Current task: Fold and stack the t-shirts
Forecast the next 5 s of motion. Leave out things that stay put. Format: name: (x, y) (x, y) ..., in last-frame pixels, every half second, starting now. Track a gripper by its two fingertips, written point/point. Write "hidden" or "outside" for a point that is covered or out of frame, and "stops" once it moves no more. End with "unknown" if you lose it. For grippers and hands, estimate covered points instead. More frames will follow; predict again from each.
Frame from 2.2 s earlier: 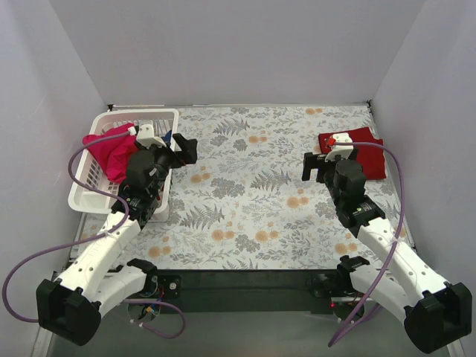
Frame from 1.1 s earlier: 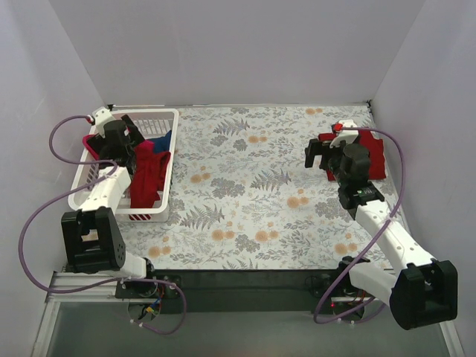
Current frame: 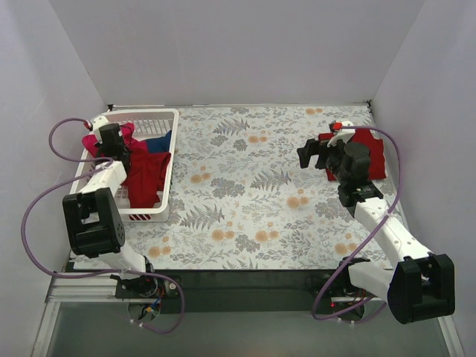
bright pink t-shirt: (129, 147) (128, 146) (127, 145) (138, 120) (215, 83) (257, 141) (268, 185) (270, 186) (267, 186) (264, 184) (261, 187)
robot's left gripper: (118, 150)/(118, 150) (110, 145)/(117, 141) (116, 151)/(116, 151) (117, 111)/(117, 111) (203, 37)/(203, 37) (218, 138)/(227, 137) (240, 179)/(252, 181) (236, 204)/(248, 205) (238, 204)/(244, 204) (227, 196)/(227, 196) (199, 178)/(208, 177)
robot's right gripper: (299, 148)/(323, 144) (295, 150)/(318, 145) (295, 150)/(318, 145) (295, 150)/(317, 145) (298, 148)/(322, 143) (309, 148)/(335, 144) (286, 183)/(307, 178) (284, 204)/(304, 199) (283, 208)/(293, 206) (295, 187)/(295, 187) (317, 175)/(317, 175)

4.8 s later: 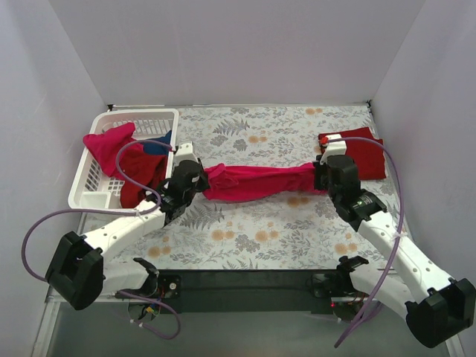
bright pink t-shirt: (260, 181) (262, 190) (261, 190) (259, 189) (255, 185) (252, 182) stops
robot's left gripper: (205, 175)/(208, 174) (216, 183)/(226, 184) (218, 192)/(228, 193) (211, 204)/(219, 205) (212, 204)/(212, 204) (200, 159)/(200, 159) (189, 143)/(189, 143) (192, 146)/(192, 146) stops
robot's right gripper: (316, 170)/(316, 170) (313, 178)/(313, 178) (309, 177)/(309, 177) (308, 177)/(308, 177) (310, 178)/(310, 178) (313, 170)/(313, 170) (308, 162)/(318, 161) (294, 176)/(306, 174) (286, 179)/(294, 178) (276, 172)/(286, 168) (316, 161)/(329, 162)

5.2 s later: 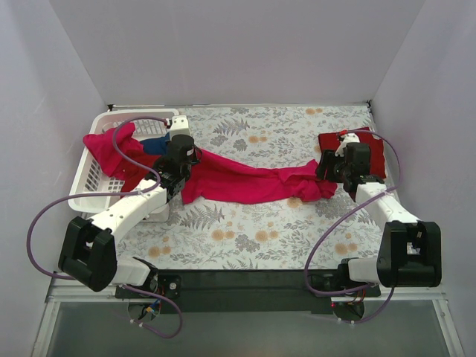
bright pink t-shirt: (251, 181) (251, 181) (251, 181) (233, 172) (218, 171) (214, 177) (214, 178) (214, 178) (214, 178) (215, 178) (223, 175)
robot's left gripper: (190, 148)/(190, 148) (190, 148)/(190, 148) (190, 148)/(190, 148) (182, 134)/(182, 134) (176, 110)/(176, 110) (192, 141)/(192, 141) stops
robot's right gripper: (317, 170)/(329, 171) (316, 176)/(321, 176) (320, 171)/(320, 171) (344, 125)/(344, 125) (359, 105)/(359, 105) (271, 162)/(278, 160) (241, 162)/(248, 160) (237, 167)/(244, 165) (238, 171)/(245, 168) (239, 173)/(240, 172) (250, 155)/(250, 155)

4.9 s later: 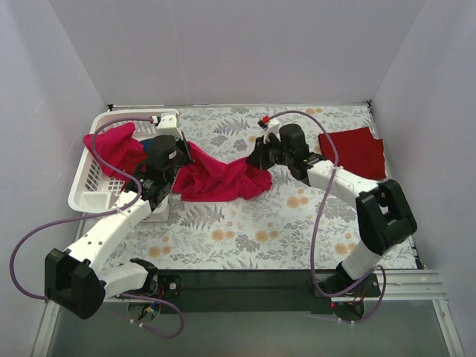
bright pink t-shirt: (220, 177) (237, 169) (240, 179) (243, 181) (244, 181) (244, 181) (252, 174) (263, 163) (283, 159) (306, 182) (296, 201)
robot's left gripper: (190, 144)/(190, 144) (181, 137)/(181, 137) (191, 150)/(191, 150) (192, 151)/(192, 151) (193, 153)/(193, 153) (193, 153)/(193, 153) (189, 150)/(189, 150) (179, 135)/(179, 135) (169, 112)/(169, 112) (152, 121)/(152, 121) (156, 129)/(156, 129)
robot's right gripper: (247, 160)/(247, 160) (283, 143)/(283, 143) (284, 173)/(291, 171) (299, 187)/(311, 186) (292, 192)/(302, 191) (298, 190)/(298, 190) (309, 166)/(309, 166) (324, 129)/(324, 129) (362, 102)/(362, 102) (422, 95)/(422, 95) (467, 94)/(467, 94)

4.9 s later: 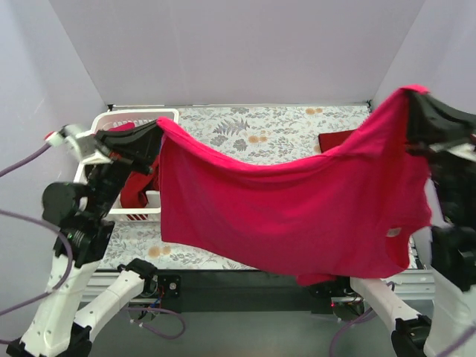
bright pink t-shirt: (300, 202) (268, 195) (254, 192) (254, 192) (254, 192) (254, 192) (254, 191) (254, 190) (254, 189) (254, 187) (254, 178)
robot's left gripper: (169, 118)/(169, 118) (200, 140)/(206, 139) (203, 117)/(223, 114) (238, 164)/(256, 165) (236, 163)/(254, 164) (235, 164)/(253, 165) (232, 163)/(250, 164) (231, 164)/(248, 164) (228, 164)/(246, 163) (225, 164)/(243, 163) (222, 156)/(240, 155)
robot's right gripper: (405, 83)/(405, 83) (310, 109)/(313, 109) (295, 104)/(308, 102) (283, 138)/(294, 136) (285, 140)/(294, 139) (288, 143)/(289, 143) (283, 121)/(283, 121) (274, 122)/(283, 121) (292, 135)/(304, 135) (290, 145)/(301, 146) (288, 131)/(299, 132)

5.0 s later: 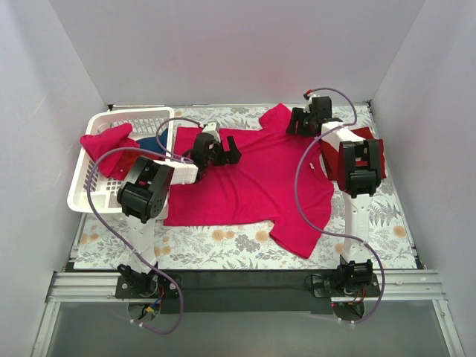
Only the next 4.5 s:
robot's left gripper: (222, 156)/(240, 154) (217, 153)/(238, 153) (189, 196)/(211, 189) (183, 207)/(205, 199) (175, 217)/(196, 205) (169, 229)/(191, 217) (161, 233)/(182, 221) (158, 231)/(178, 220) (162, 228)/(175, 220) (166, 223)/(169, 221)
robot's right gripper: (288, 130)/(299, 131) (286, 127)/(296, 127) (283, 139)/(293, 138) (272, 146)/(281, 144) (273, 152)/(282, 151) stops

